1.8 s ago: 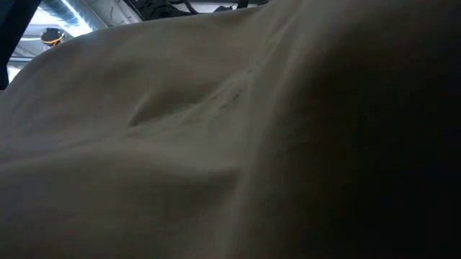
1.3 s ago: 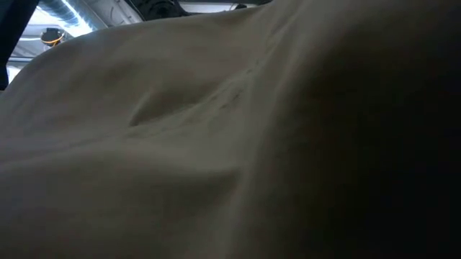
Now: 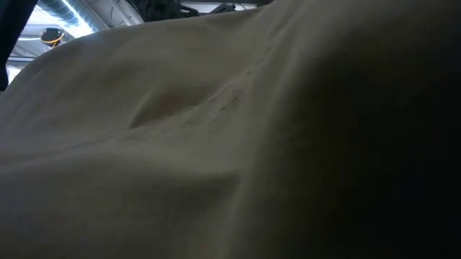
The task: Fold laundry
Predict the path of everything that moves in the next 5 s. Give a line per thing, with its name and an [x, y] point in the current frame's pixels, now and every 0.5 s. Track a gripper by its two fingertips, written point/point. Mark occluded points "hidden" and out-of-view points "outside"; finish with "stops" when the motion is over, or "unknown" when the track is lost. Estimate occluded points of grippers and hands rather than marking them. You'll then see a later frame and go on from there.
khaki shorts: [238, 141] [238, 142] [238, 142] [239, 147] [242, 157] [243, 167] [240, 179] [248, 183] [262, 182] [256, 170] [252, 153]
left gripper: [187, 124]/[194, 122] [190, 124]/[194, 122] [190, 124]/[194, 122] [193, 119]/[198, 118] [198, 112]/[203, 111] [200, 104]/[205, 103] [192, 92]/[197, 90] [188, 81]/[193, 79] [186, 71]/[191, 68] [176, 39]/[182, 37] outside
right gripper: outside outside outside outside outside [359, 127]/[365, 127] [355, 117]/[360, 117] [350, 109]/[355, 109] [346, 102]/[350, 101] [355, 83]/[359, 82] [398, 60]/[404, 58]

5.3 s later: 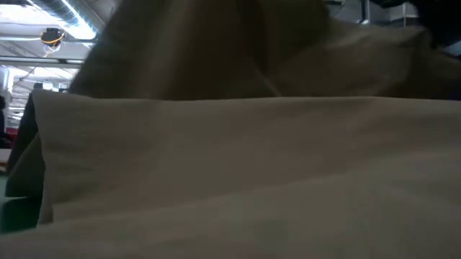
khaki shorts: [254, 141] [255, 134] [249, 129] [242, 129] [240, 171] [243, 190] [249, 186] [258, 157] stops
left gripper: outside outside outside outside [145, 146]/[156, 144] [123, 161]/[133, 159] [95, 180]/[104, 178] [80, 163]/[90, 163] [110, 117]/[120, 117] [146, 91]/[153, 89] [145, 89]/[152, 87]
right gripper: [435, 47]/[442, 45] outside outside outside outside outside outside [442, 146]/[454, 146] [421, 137]/[439, 137] [418, 140]/[439, 140] [414, 147]/[436, 147]

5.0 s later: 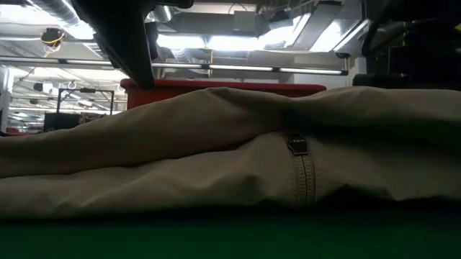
left gripper: [145, 89]/[152, 87] [151, 85]/[158, 83] [157, 81]/[164, 79] [153, 79]/[161, 77] [129, 77]/[140, 73] [127, 84]/[139, 81] [131, 90]/[141, 87] [130, 91]/[140, 88] [131, 92]/[141, 89] [130, 93]/[140, 89] [45, 134]/[82, 131]
right gripper: [414, 147]/[436, 147] [415, 151]/[434, 151] [419, 154]/[434, 154] [428, 147]/[443, 147] [426, 127]/[446, 127] [431, 117]/[452, 116] [437, 115]/[457, 114] outside outside outside outside

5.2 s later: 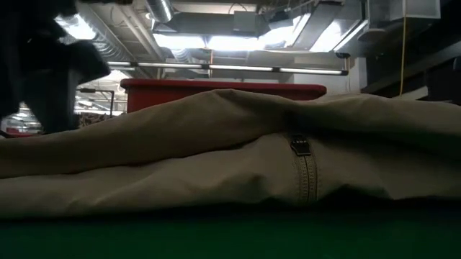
khaki shorts: [259, 158] [259, 158] [261, 159] [243, 141] [232, 132] [232, 135] [226, 134] [223, 129] [228, 132] [231, 145] [235, 159]
left gripper: [11, 151]/[59, 147] [16, 169]/[54, 164] [14, 171]/[34, 169] [72, 101]/[82, 99] [140, 45]/[147, 42] [168, 35]/[173, 32] outside outside outside outside [205, 97]/[230, 90]
right gripper: outside outside outside [416, 55]/[424, 53] [385, 60]/[391, 59] [358, 64]/[364, 63] [384, 71]/[390, 70] [451, 105]/[458, 106] outside outside [429, 86]/[447, 85]

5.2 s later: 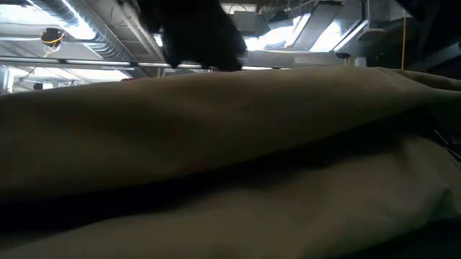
khaki shorts: [236, 164] [231, 162] [233, 163] [233, 163] [234, 164] [235, 168] [234, 166] [233, 164] [234, 173] [235, 187] [238, 196]
left gripper: [205, 97]/[230, 90] [195, 150]/[212, 148] [182, 141]/[196, 140] [156, 131]/[179, 127] [119, 139]/[156, 131] [73, 168]/[122, 155] [57, 150]/[114, 129] [71, 85]/[114, 88] [69, 81]/[112, 84] [47, 133]/[111, 103] [25, 173]/[106, 119]
right gripper: [429, 86]/[447, 85] outside outside outside [426, 132]/[448, 132] [432, 153]/[452, 153] [431, 146]/[452, 146] [426, 125]/[450, 125] [431, 123]/[453, 124] [440, 137]/[456, 140] [448, 147]/[460, 153]

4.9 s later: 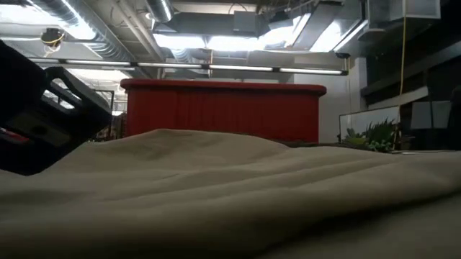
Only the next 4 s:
khaki shorts: [236, 199] [242, 186] [241, 177] [240, 177] [239, 175] [240, 177] stops
left gripper: [29, 174]/[109, 119] [24, 162]/[103, 114] [72, 128]/[147, 97] [123, 114]/[189, 103] [174, 143]/[213, 135] [183, 157]/[210, 151] [175, 143]/[199, 135] [162, 97]/[192, 81] [82, 68]/[136, 56]

